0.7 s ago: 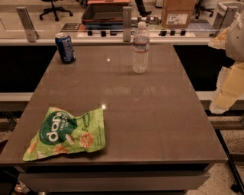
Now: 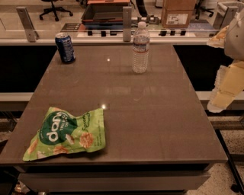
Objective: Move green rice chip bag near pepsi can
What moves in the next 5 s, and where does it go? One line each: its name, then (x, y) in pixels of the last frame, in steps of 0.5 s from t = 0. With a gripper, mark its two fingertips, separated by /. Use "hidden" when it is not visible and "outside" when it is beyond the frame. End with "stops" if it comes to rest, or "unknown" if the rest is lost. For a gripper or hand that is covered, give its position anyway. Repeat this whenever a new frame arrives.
robot gripper: (213, 110)/(208, 43) (188, 114)/(184, 52) (163, 119)/(161, 60) (139, 123)/(139, 67) (117, 127)/(119, 70) (104, 128)/(110, 71) (102, 133)/(108, 75) (94, 143)/(99, 86) (80, 151)/(87, 96) (72, 154)/(79, 103) (73, 149)/(79, 109)

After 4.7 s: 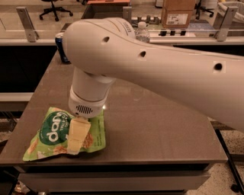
green rice chip bag: (67, 134) (67, 132) (66, 130) (66, 124) (67, 109) (68, 95) (72, 82) (77, 71) (87, 67) (97, 65) (101, 65)
robot gripper: (72, 153)/(79, 104) (74, 147)/(79, 112) (75, 140)/(79, 119) (76, 131)/(79, 119) (76, 116)/(81, 105) (77, 100)/(83, 91) (78, 87)/(86, 79) (79, 75)/(88, 70) (86, 69)/(98, 66) (96, 67)/(107, 63) (99, 66)/(111, 62)

